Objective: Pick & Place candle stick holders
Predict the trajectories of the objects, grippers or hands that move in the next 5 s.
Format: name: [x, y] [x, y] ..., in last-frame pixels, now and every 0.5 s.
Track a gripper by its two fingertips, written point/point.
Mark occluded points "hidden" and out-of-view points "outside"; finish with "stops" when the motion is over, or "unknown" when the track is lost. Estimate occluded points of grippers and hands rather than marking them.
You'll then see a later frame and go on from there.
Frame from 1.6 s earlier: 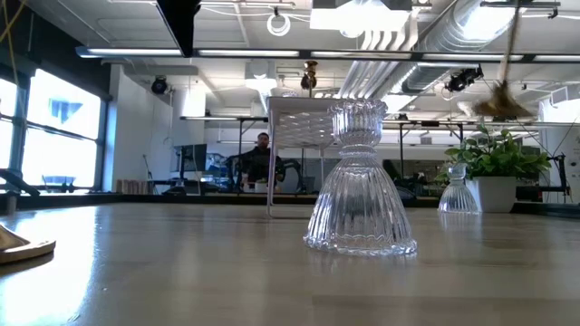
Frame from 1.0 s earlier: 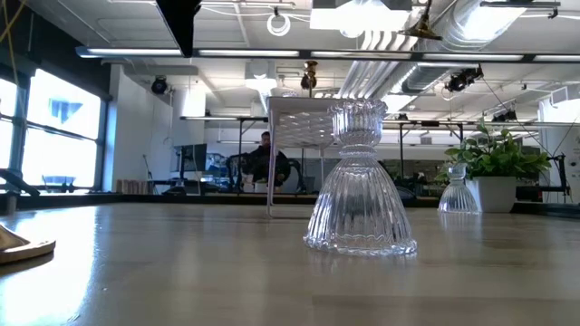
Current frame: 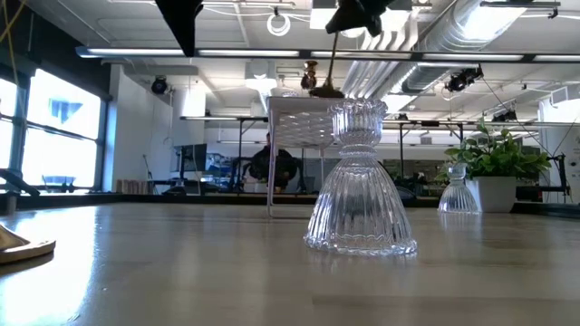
brass candlestick holder: [332, 57] [328, 64] [324, 72] stops
robot's right gripper: [326, 27]/[326, 28] [320, 51]/[321, 51] [315, 61]/[315, 62] [315, 63]/[315, 64] [312, 73]/[312, 74] [313, 74]/[314, 75] [313, 75]/[314, 77] [311, 71]/[316, 79] [321, 73]/[328, 83] [355, 50]/[358, 64] [410, 69]/[416, 78]

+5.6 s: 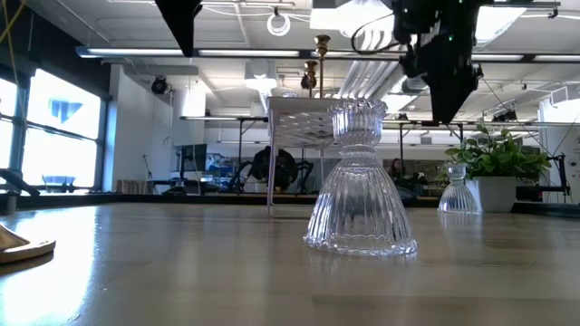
ribbed glass candlestick holder: [458, 188] [458, 188] [458, 188] [456, 188] [454, 188] [453, 188] [457, 165] [462, 136] [454, 94] [427, 49] [396, 30]
robot's left gripper: [190, 59]/[190, 58] [197, 58]/[196, 57] [197, 58]/[196, 57] [199, 58]/[198, 57] [199, 58]/[199, 57] [202, 58]/[203, 56] [202, 59]/[202, 58] [227, 54]/[226, 50] [275, 24]/[274, 13] outside outside
robot's right gripper: [436, 121]/[444, 125] [442, 151]/[451, 153] [443, 164]/[453, 165] [444, 182]/[454, 181] [447, 181]/[450, 181] [450, 181]/[450, 180] [452, 158]/[453, 158] [464, 121]/[464, 121] [467, 72]/[466, 73] [447, 8]/[446, 11] outside

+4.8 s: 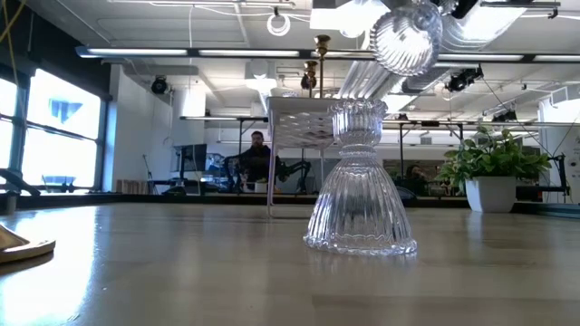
ribbed glass candlestick holder: [411, 34] [373, 24] [367, 24] [365, 16] [369, 19] [373, 22] [376, 28] [379, 31] [379, 34] [384, 28] [368, 24]
robot's left gripper: outside outside outside [386, 8]/outside [402, 7]/outside [405, 10]/outside [404, 11]/outside [403, 14]/outside [401, 16]/[405, 2] [404, 13]/outside [388, 10]/outside

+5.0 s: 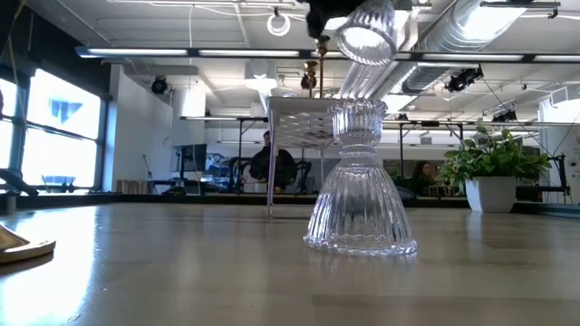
ribbed glass candlestick holder: [368, 24] [313, 6] [295, 9] [290, 31] [293, 58] [300, 78] [298, 89] [294, 96] stops
robot's left gripper: [388, 10]/outside outside outside [294, 19]/[295, 13] [297, 46]/[298, 41] [303, 72]/[305, 67] [302, 83]/[303, 78] [299, 95]/[301, 91] [299, 100]/[301, 96] [299, 101]/[302, 96] [298, 98]/[301, 89]

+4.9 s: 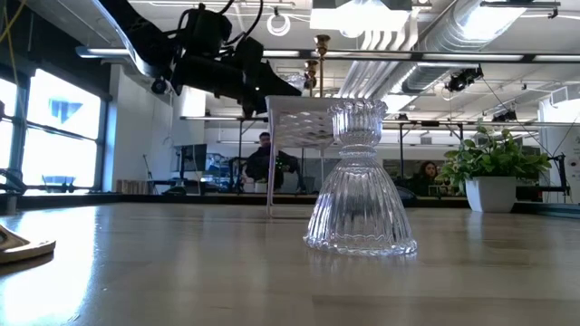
brass candlestick holder: [18, 241] [18, 241] [18, 241] [18, 241] [18, 241] [18, 241] [18, 241] [17, 237] [35, 152] [83, 102] [181, 60]
robot's left gripper: [298, 103]/[302, 94] [287, 75]/[289, 64] outside outside outside [12, 6]/outside outside [64, 10]/outside [64, 2]/outside outside outside

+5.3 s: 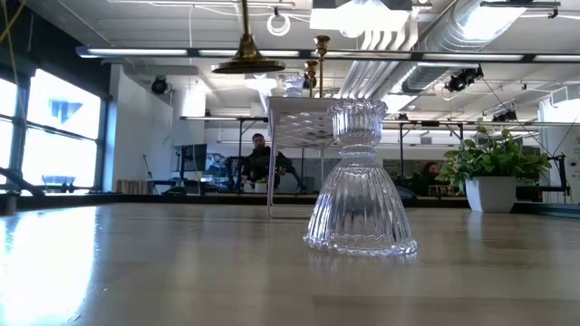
brass candlestick holder: [246, 34] [305, 4] [321, 8] [333, 11] [333, 11] [333, 12] [331, 14] [328, 16] [334, 19] [350, 23] [375, 8]

